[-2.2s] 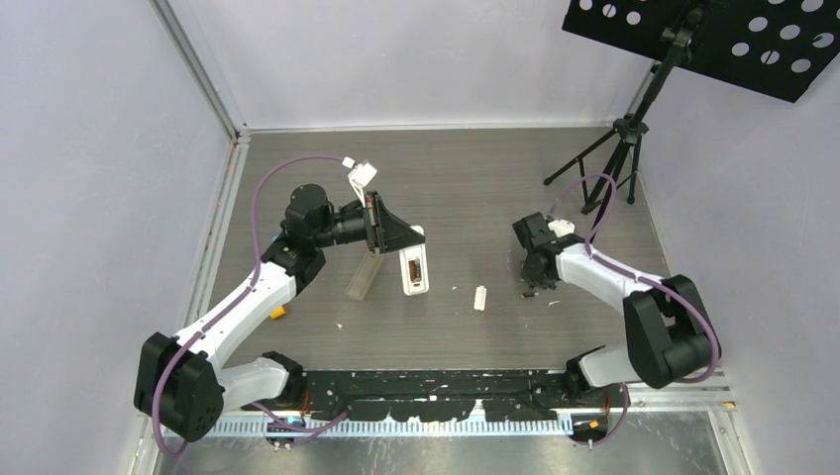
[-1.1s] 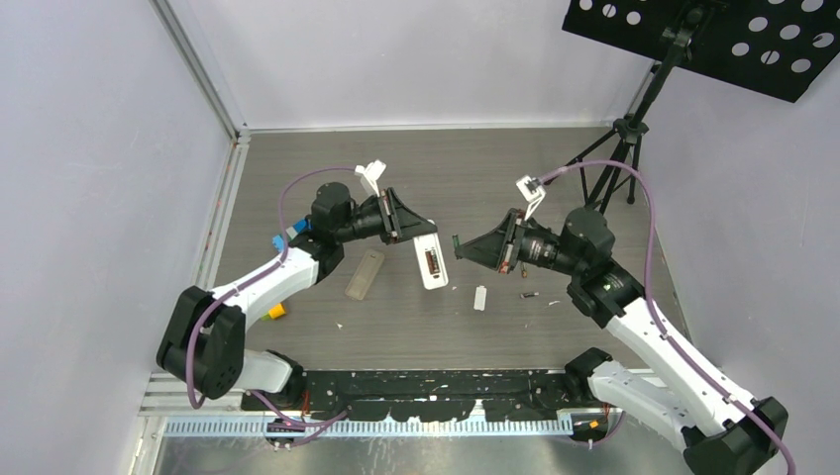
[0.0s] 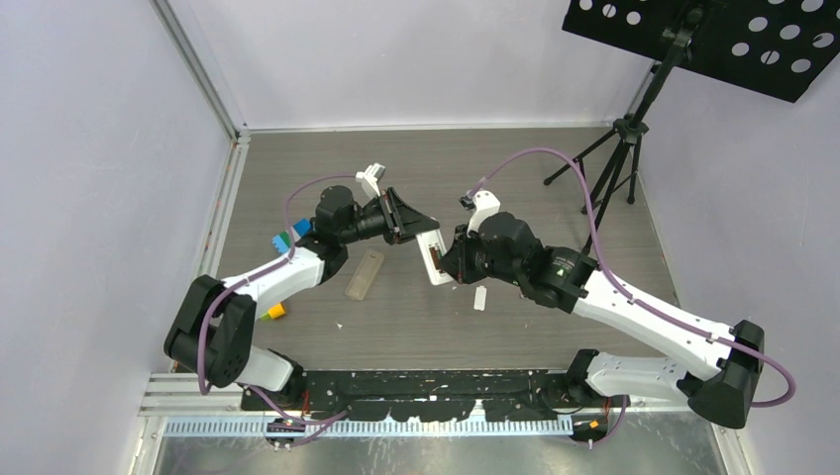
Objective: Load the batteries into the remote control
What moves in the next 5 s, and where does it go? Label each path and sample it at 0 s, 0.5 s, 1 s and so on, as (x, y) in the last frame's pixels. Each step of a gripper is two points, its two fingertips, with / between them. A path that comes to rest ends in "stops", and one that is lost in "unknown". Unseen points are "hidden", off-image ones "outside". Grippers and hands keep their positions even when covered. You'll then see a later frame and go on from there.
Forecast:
white remote control: (432, 252) (432, 252) (433, 251) (427, 231) (425, 212) (424, 211) (423, 211) (423, 210) (423, 216) (428, 236) (426, 244)
dark green battery: (437, 256) (437, 256) (438, 253) (433, 232) (431, 213) (429, 213) (429, 212) (428, 211) (428, 218) (433, 239) (430, 249)
robot's left gripper: (436, 227)/(438, 224) (436, 228)/(437, 224) (435, 226)/(437, 222) (423, 206)/(423, 201) (419, 191)/(416, 186) (418, 190)/(416, 184) (418, 190)/(416, 185) (418, 190)/(415, 185) (418, 193)/(416, 187) (427, 208)/(427, 205) (429, 216)/(430, 214)
robot's right gripper: (442, 263)/(443, 263) (437, 264)/(444, 262) (437, 255)/(445, 253) (439, 230)/(457, 229) (437, 222)/(456, 232) (427, 217)/(441, 229) (429, 217)/(437, 225) (429, 215)/(435, 222) (429, 221)/(435, 229) (435, 235)/(452, 244) (432, 259)/(446, 259)

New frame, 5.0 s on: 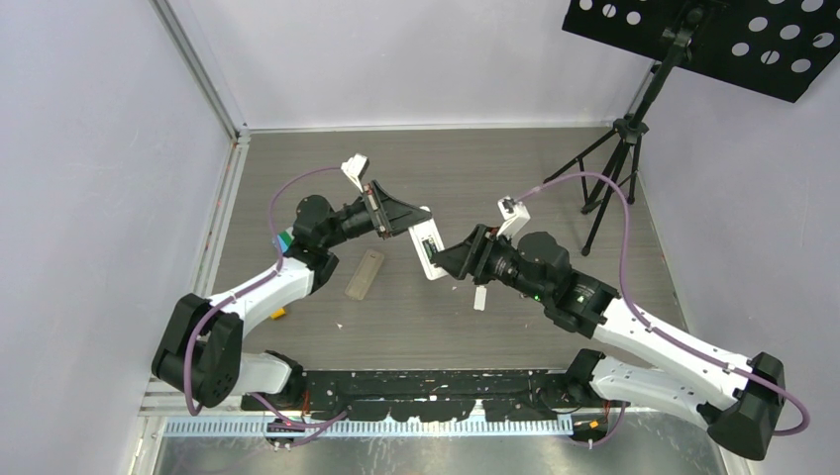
white remote control: (427, 244) (423, 244) (421, 243) (420, 250) (417, 255) (414, 258) (412, 260) (409, 262) stops
dark green battery: (430, 249) (428, 249) (425, 248) (425, 256) (422, 263) (419, 266) (417, 268) (415, 270) stops
robot's left gripper: (429, 215)/(430, 213) (428, 217)/(428, 215) (424, 215)/(425, 214) (424, 220)/(425, 220) (423, 228)/(425, 228) (418, 231)/(421, 232) (416, 233)/(419, 234) (412, 237)/(415, 237) stops
robot's right gripper: (434, 256)/(448, 256) (430, 257)/(439, 257) (431, 250)/(440, 252) (432, 252)/(446, 255) (432, 250)/(445, 252) (465, 256)/(487, 262) (481, 283)/(493, 286) (482, 284)/(488, 288) (483, 283)/(486, 285) (476, 276)/(476, 276) (476, 283)/(478, 284)

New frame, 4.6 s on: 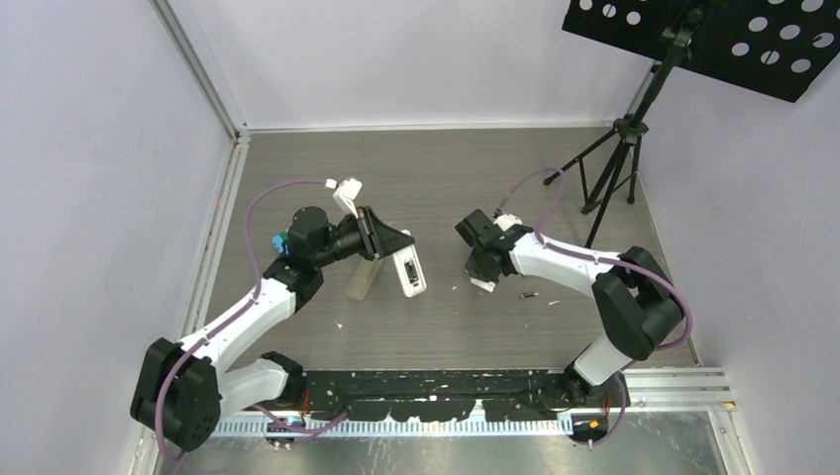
white remote control: (407, 264) (405, 262) (404, 261) (404, 261) (411, 249) (414, 236) (415, 228) (415, 226) (416, 224) stops
dark green battery: (412, 272) (411, 269) (409, 268) (409, 268) (417, 253) (421, 239) (423, 231) (423, 228) (424, 225) stops
white battery cover: (483, 283) (484, 288) (485, 292) (484, 293) (462, 251) (433, 227) (417, 218) (415, 214) stops
robot's left gripper: (408, 238)/(412, 238) (407, 236)/(410, 236) (405, 234)/(409, 234) (404, 234)/(408, 234) (404, 227)/(407, 225) (406, 209)/(407, 206) (404, 204)/(404, 200) (405, 200)/(404, 195) stops
robot's right gripper: (475, 274)/(475, 274) (475, 283)/(479, 285) (476, 285)/(480, 287) (476, 286)/(476, 286) (464, 242)/(464, 242) (427, 211)/(427, 211) (412, 208)/(412, 208) (411, 202)/(411, 202) (410, 197)/(410, 197) (411, 196)/(411, 196) (412, 208)/(412, 208)

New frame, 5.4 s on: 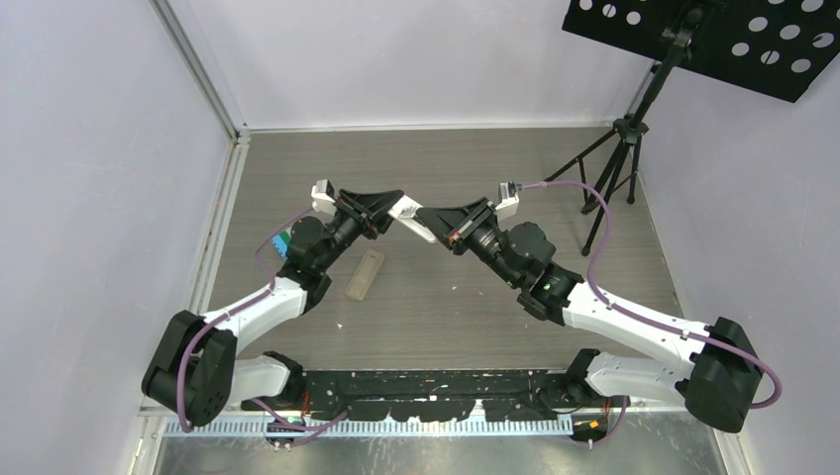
robot's right gripper: (420, 210)/(420, 210) (422, 208)/(422, 209) (426, 209)/(426, 209) (426, 209)/(426, 209) (432, 210)/(432, 210) (433, 209)/(433, 209) (431, 209)/(431, 209) (424, 202)/(424, 202) (427, 203)/(427, 203) (436, 215)/(436, 216) (440, 221)/(441, 227)

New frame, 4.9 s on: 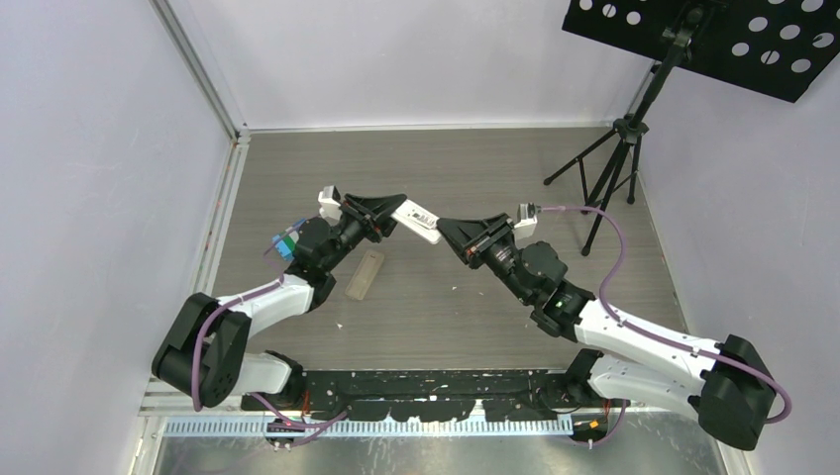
white remote control: (416, 220) (418, 227) (422, 244) (424, 256) (425, 255) (423, 251) stops
white battery cover: (423, 219) (425, 228) (428, 246) (430, 258) (430, 258) (428, 252) stops
robot's left gripper: (407, 202)/(405, 196) (407, 204)/(406, 198) (420, 226)/(420, 221) (423, 231)/(423, 227) (422, 229)/(422, 225) (417, 225)/(417, 221) stops
robot's right gripper: (439, 220)/(440, 225) (444, 226)/(448, 234) (443, 245)/(465, 245) (444, 268)/(457, 262) (448, 258)/(462, 255) (441, 259)/(454, 266) (440, 262)/(447, 267) (439, 259)/(442, 261) (436, 256)/(437, 257) (440, 254)/(441, 254) (444, 260)/(444, 260)

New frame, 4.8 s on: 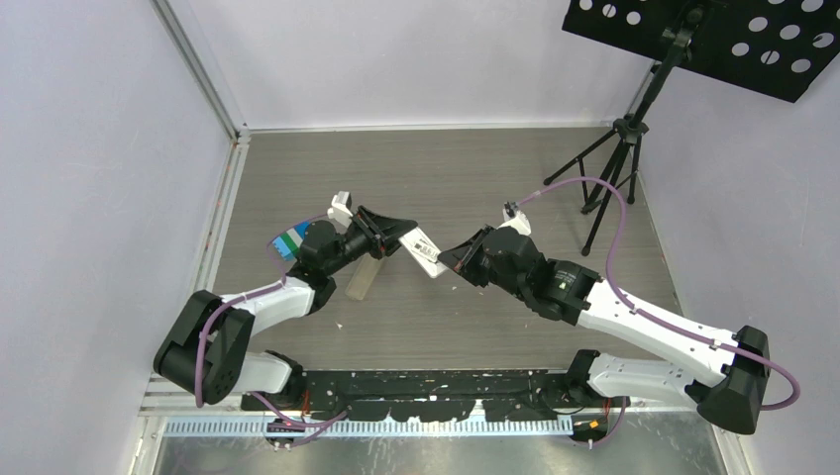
robot's right gripper: (442, 256)/(442, 256) (443, 260)/(443, 260) (440, 253)/(440, 253) (436, 253)/(436, 253) (440, 253)/(440, 253) (437, 250)/(437, 250) (437, 248)/(437, 248) (440, 248)/(440, 248) (442, 241)/(444, 255) (442, 245)/(456, 257) (432, 271)/(458, 261)

